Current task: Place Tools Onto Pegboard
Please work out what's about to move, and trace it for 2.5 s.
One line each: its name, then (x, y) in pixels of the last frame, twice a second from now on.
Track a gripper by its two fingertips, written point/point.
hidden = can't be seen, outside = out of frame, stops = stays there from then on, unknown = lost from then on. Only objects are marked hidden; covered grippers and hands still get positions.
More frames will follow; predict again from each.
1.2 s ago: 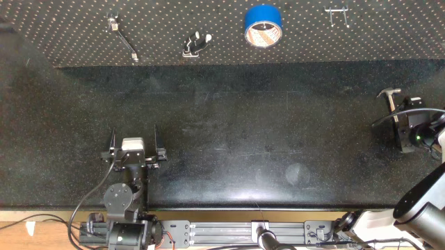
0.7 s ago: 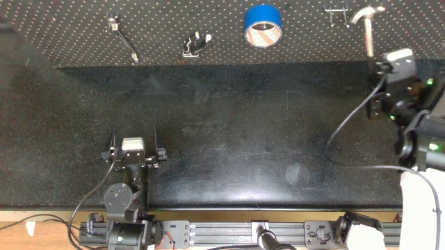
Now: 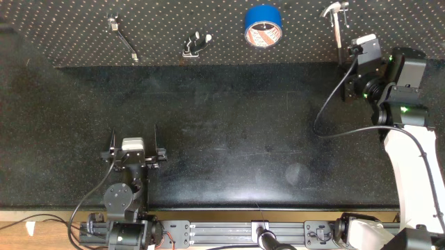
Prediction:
right gripper: (338, 60)/(345, 58) (328, 89)/(349, 82) (318, 118)/(352, 107) (318, 128)/(358, 118) (325, 126)/(366, 120) (326, 125)/(367, 120)

